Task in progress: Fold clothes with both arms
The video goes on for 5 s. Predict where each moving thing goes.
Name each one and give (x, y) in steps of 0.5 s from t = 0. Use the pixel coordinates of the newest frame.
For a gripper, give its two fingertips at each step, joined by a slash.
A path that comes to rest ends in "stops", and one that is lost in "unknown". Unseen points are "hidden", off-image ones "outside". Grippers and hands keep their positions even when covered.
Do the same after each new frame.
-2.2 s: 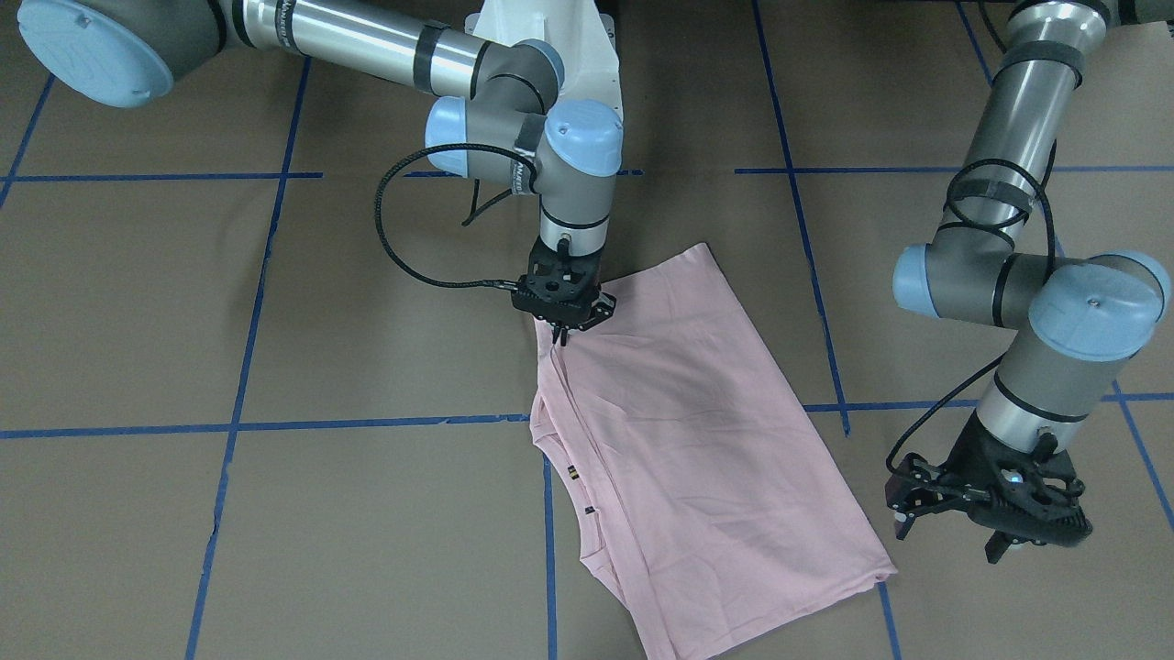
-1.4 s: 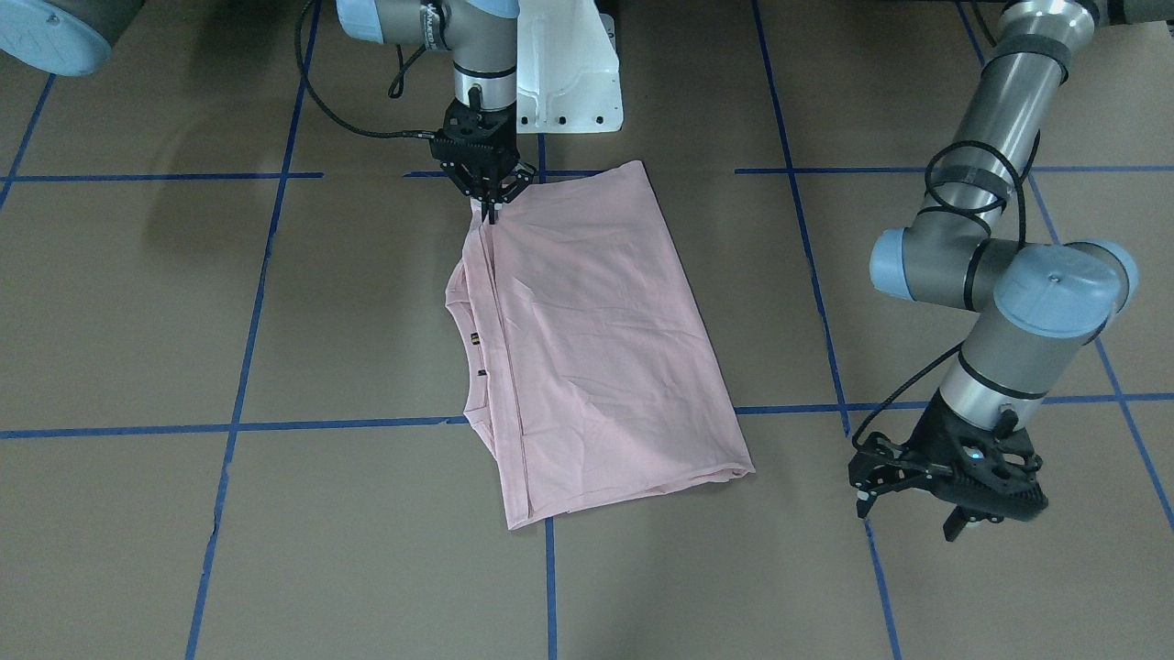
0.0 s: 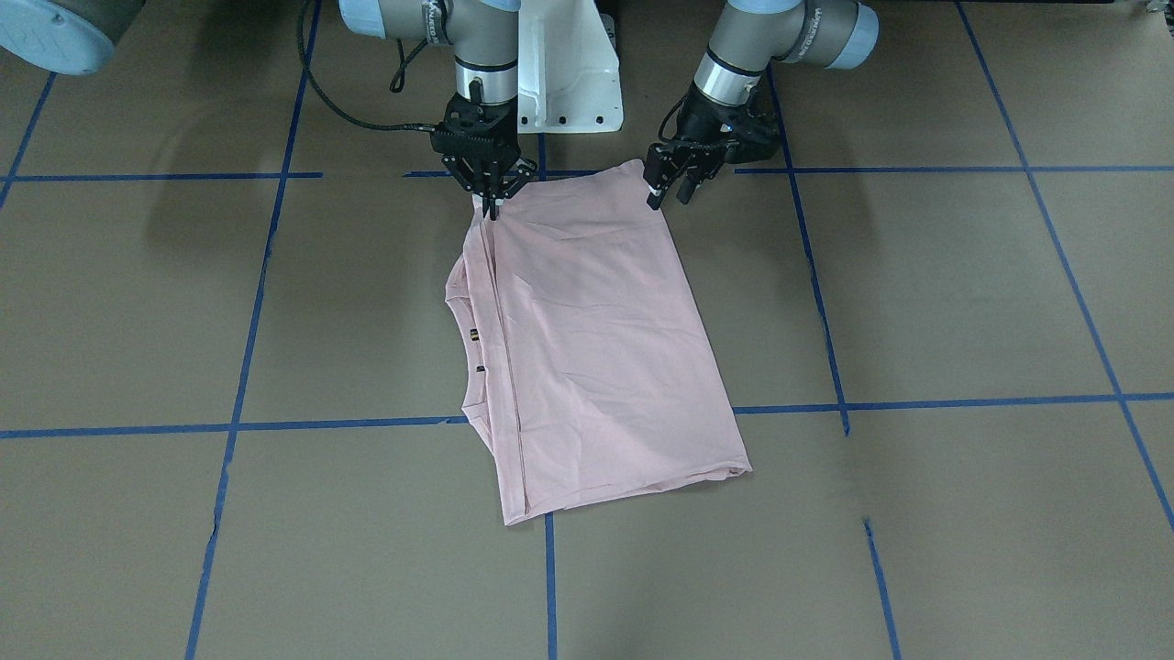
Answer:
pink shirt: (581, 346) (581, 346) (581, 346) (581, 346) (581, 346) (581, 346) (577, 333) (559, 283) (541, 233) (541, 249) (544, 281)
robot's left gripper: (678, 207)/(650, 211) (664, 185)/(637, 191) (651, 174)/(625, 179) (637, 167)/(613, 172) (640, 169)/(616, 174) (635, 172)/(622, 174) (624, 160)/(623, 161) (614, 79)/(614, 79) (607, 30)/(606, 30) (622, 102)/(621, 102) (636, 184)/(635, 184)
robot's right gripper: (492, 217)/(490, 216) (491, 216)/(488, 216) (490, 217)/(487, 216) (490, 216)/(487, 216) (490, 216)/(487, 215) (490, 215)/(487, 215) (483, 212)/(481, 211) (443, 141)/(439, 141) (434, 115)/(431, 114) (446, 159)/(442, 158) (459, 243)/(455, 242)

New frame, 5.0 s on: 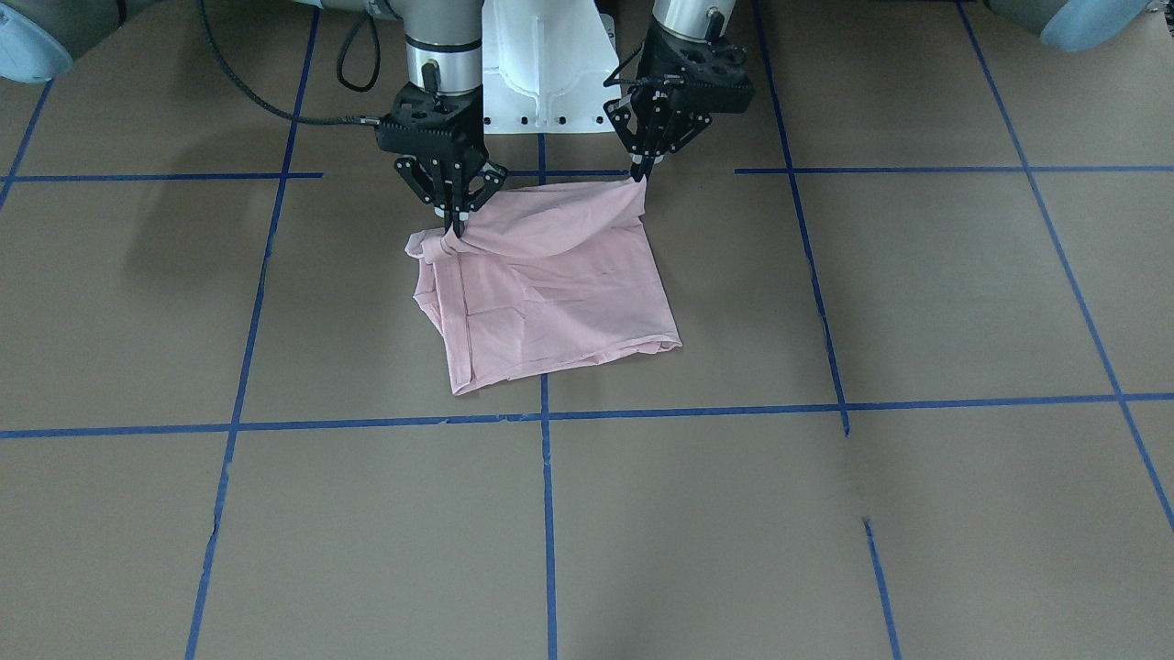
robot's left gripper: (637, 193)/(637, 193) (671, 303)/(663, 303) (757, 367)/(696, 357) (817, 353)/(743, 329) (1106, 344)/(1010, 311) outside outside outside outside stops
robot's right gripper: (461, 251)/(457, 250) (494, 347)/(477, 344) (498, 427)/(432, 424) (421, 441)/(341, 446) (88, 464)/outside outside outside outside outside outside outside

